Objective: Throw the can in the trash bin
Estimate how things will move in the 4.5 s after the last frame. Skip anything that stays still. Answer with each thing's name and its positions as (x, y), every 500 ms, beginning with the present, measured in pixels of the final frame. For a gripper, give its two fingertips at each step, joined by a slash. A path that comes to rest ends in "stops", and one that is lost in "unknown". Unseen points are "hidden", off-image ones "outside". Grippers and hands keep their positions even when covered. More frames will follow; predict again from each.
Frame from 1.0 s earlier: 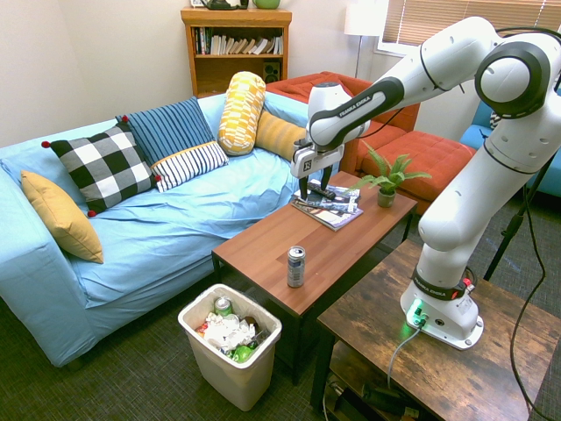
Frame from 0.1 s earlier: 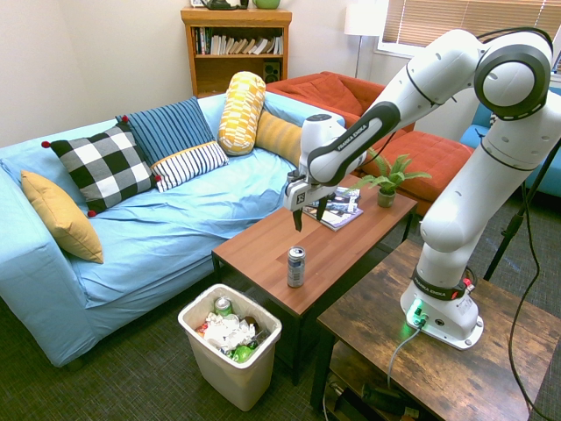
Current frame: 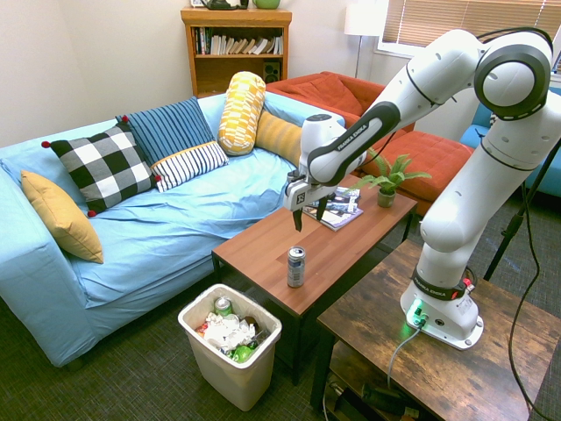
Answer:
silver drink can: (296, 267) (296, 267) (296, 267) (296, 267) (296, 267) (297, 267) (294, 265) (281, 268) (258, 286) (235, 304)
robot gripper: (299, 232)/(319, 220) (291, 254)/(312, 242) (288, 259)/(309, 248) (288, 269)/(309, 258) (287, 272)/(308, 261) (288, 271)/(308, 261) (287, 268)/(302, 259) (274, 271)/(288, 261) (251, 290)/(265, 280) (228, 309)/(243, 299)

